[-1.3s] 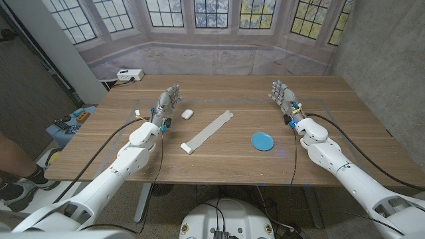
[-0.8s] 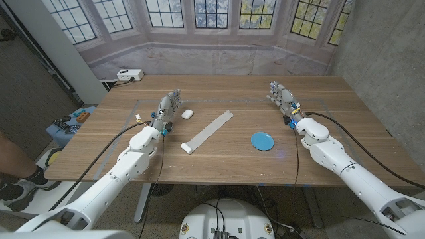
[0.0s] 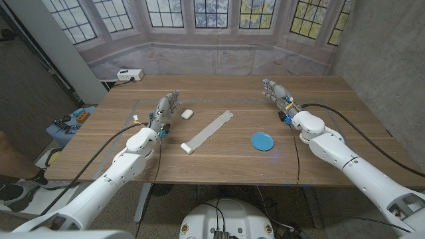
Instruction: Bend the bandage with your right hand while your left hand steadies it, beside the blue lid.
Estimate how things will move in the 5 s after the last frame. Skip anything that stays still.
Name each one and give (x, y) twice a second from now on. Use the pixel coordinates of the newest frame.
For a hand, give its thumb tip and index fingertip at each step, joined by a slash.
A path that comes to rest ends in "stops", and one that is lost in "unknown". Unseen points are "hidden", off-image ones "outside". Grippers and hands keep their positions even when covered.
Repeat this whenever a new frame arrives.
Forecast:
left robot hand: (167, 98)/(177, 91) (164, 98)/(175, 91) (161, 99)/(172, 90) (158, 99)/(169, 90) (156, 100)/(166, 91) (155, 101)/(165, 92) (155, 101)/(165, 92) (155, 101)/(165, 92) (155, 102)/(165, 92) (157, 103)/(167, 94) (159, 104)/(169, 96)
right robot hand: (274, 88)/(265, 79) (267, 87)/(259, 79) (261, 86)/(252, 80) (255, 85)/(246, 81) (249, 88)/(241, 83) (242, 89)/(236, 86) (236, 91)/(234, 88) (231, 93)/(234, 90) (227, 96)/(234, 93) (227, 100)/(234, 98) (227, 103)/(234, 102)

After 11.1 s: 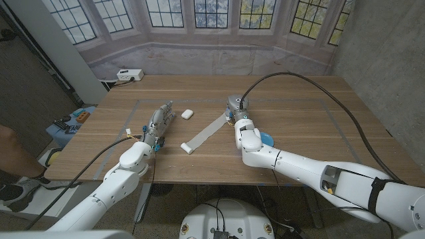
right robot hand: (227, 115)/(230, 113) (225, 115)/(228, 113) (222, 115)/(226, 113) (220, 115)/(224, 113) (218, 115)/(222, 113) (216, 115)/(220, 113) (214, 115)/(217, 113) (212, 116)/(215, 114) (209, 117)/(212, 115) (207, 117)/(210, 115) (205, 118)/(208, 116)

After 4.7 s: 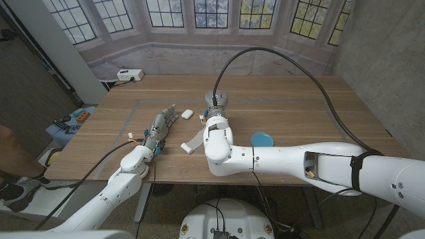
right robot hand: (207, 118)/(210, 116) (204, 118)/(207, 116) (201, 119)/(205, 117) (199, 120)/(203, 118) (197, 121)/(200, 119) (195, 123)/(199, 121) (196, 124)/(199, 123) (195, 126)/(198, 124) (194, 128)/(198, 126) (193, 130)/(197, 128) (190, 131)/(194, 129)

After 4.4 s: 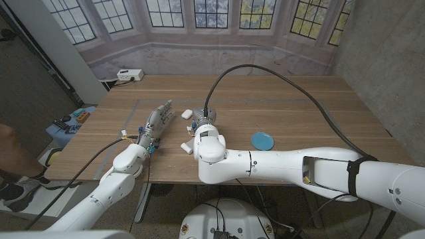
right robot hand: (194, 129)/(197, 127) (191, 131)/(195, 129) (187, 132)/(192, 130) (181, 130)/(190, 129) (176, 128)/(188, 127) (173, 125)/(186, 124) (171, 122)/(185, 120) (171, 117)/(184, 114) (173, 114)/(184, 110) (176, 111)/(186, 106) (178, 109)/(188, 103)

